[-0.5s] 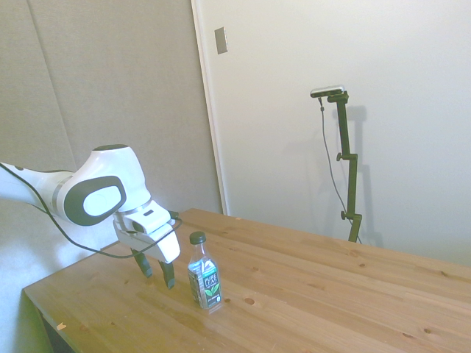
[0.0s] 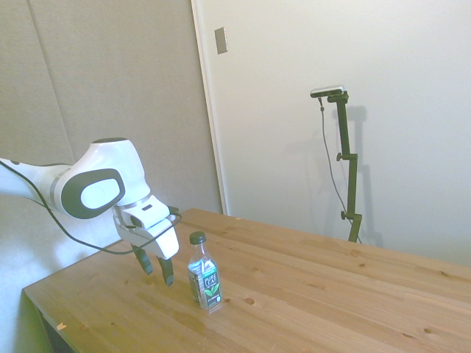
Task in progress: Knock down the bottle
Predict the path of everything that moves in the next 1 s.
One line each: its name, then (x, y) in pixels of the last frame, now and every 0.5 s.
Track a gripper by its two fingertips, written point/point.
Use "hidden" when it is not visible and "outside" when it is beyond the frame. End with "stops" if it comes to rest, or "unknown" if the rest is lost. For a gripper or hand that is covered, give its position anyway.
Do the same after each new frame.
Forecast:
robot gripper: (149, 273)/(169, 284) (162, 263)/(173, 271) (170, 256)/(175, 260)

